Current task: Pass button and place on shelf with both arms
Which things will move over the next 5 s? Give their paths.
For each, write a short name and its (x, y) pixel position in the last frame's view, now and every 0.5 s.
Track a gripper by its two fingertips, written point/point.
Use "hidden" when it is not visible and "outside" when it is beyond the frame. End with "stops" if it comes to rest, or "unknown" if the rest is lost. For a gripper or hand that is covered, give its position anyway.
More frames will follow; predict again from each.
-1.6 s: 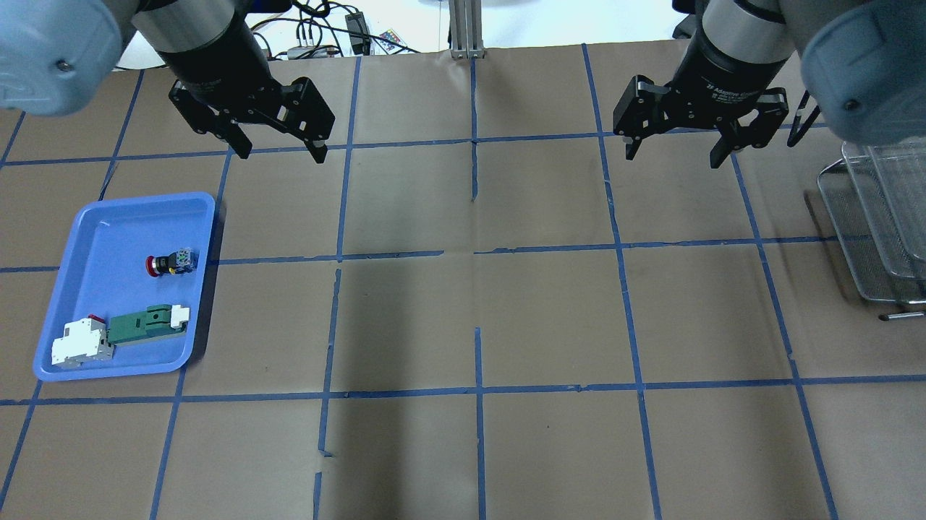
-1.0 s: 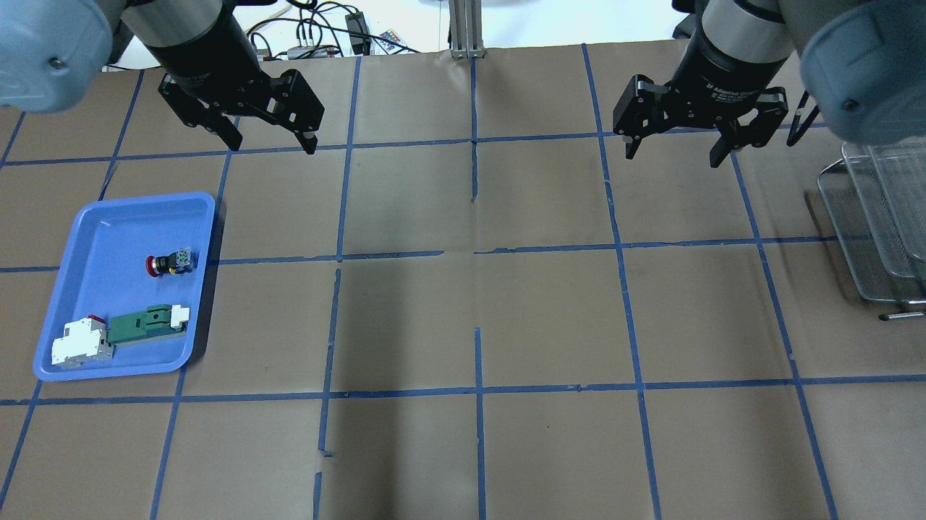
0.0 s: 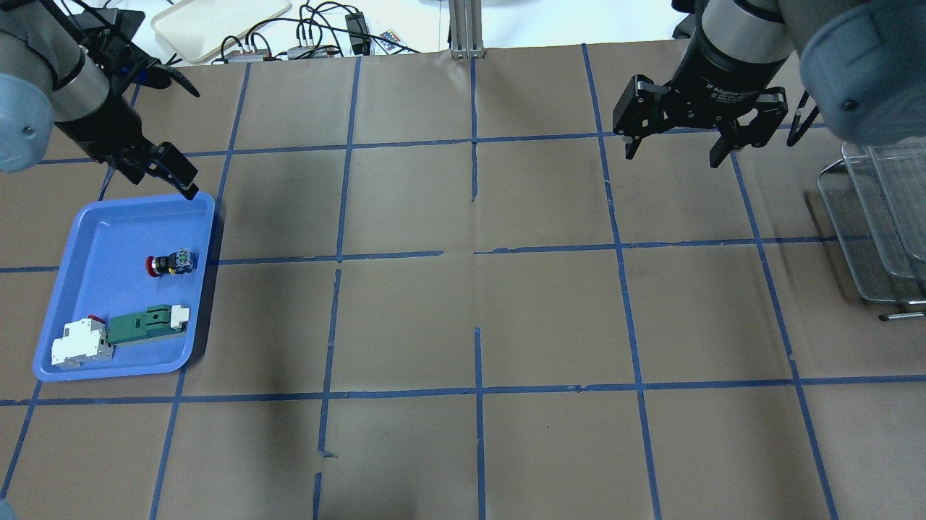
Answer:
red-capped push button: (172, 263) (172, 263) (172, 263) (172, 263) (182, 247) (199, 219) (237, 190) (328, 158) (422, 136) (488, 123) (532, 116)
robot's left gripper: (142, 180)/(192, 194) (123, 200)/(154, 230) (156, 217)/(161, 258) (173, 241)/(170, 281) (167, 258)/(166, 277) (167, 239)/(165, 254) (222, 180)/(219, 196) (317, 150)/(314, 167) (413, 138)/(412, 156) (478, 128)/(481, 147) (530, 115)/(532, 136)
robot's right gripper: (631, 154)/(707, 162) (631, 155)/(707, 162) (631, 155)/(707, 162) (631, 155)/(708, 163) (629, 147)/(704, 155) (596, 114)/(665, 125) (566, 122)/(627, 116) (559, 121)/(601, 90) (581, 77)/(608, 35) (571, 117)/(589, 58) (563, 148)/(570, 79)

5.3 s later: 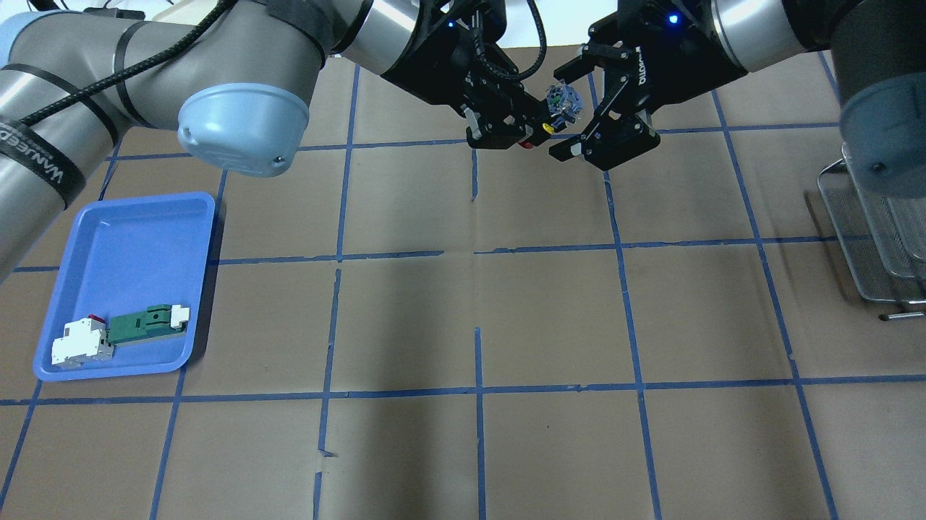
red-capped push button: (553, 114) (553, 114) (553, 114) (552, 116) (551, 117) (585, 110) (712, 90) (872, 103) hidden hidden hidden
robot's left gripper: (542, 117)/(545, 138) (546, 116)/(549, 138) (542, 122)/(545, 146) (527, 108)/(540, 155) (490, 94)/(507, 149) (380, 119)/(407, 162) (267, 149)/(319, 179) (235, 157)/(304, 166) stops
robot's right gripper: (552, 154)/(556, 84) (550, 155)/(555, 88) (545, 136)/(548, 97) (545, 135)/(548, 97) (547, 134)/(549, 98) (575, 128)/(579, 92) (702, 102)/(709, 69) (876, 109)/(885, 78) outside outside outside

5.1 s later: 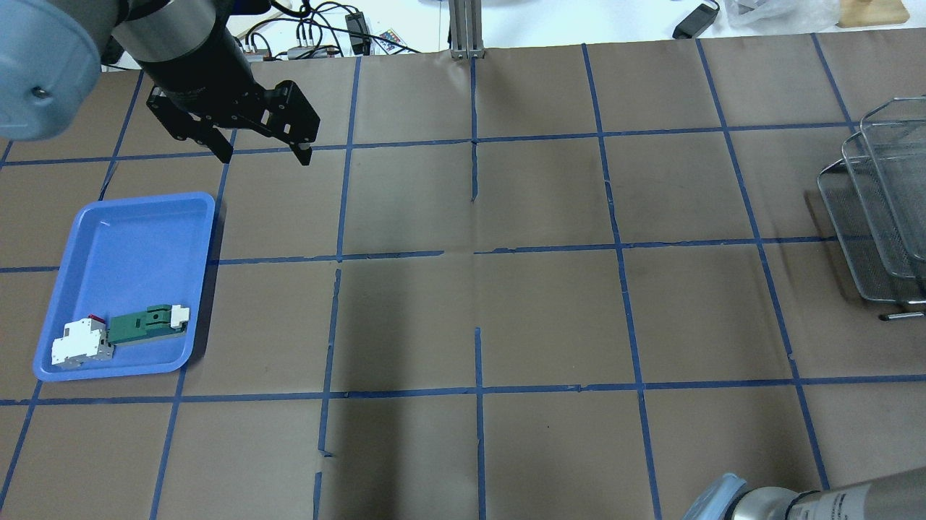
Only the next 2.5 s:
robot's right gripper: outside outside (779, 129)/(835, 82) (654, 124)/(729, 105) (645, 133)/(723, 137) (647, 138)/(725, 143)

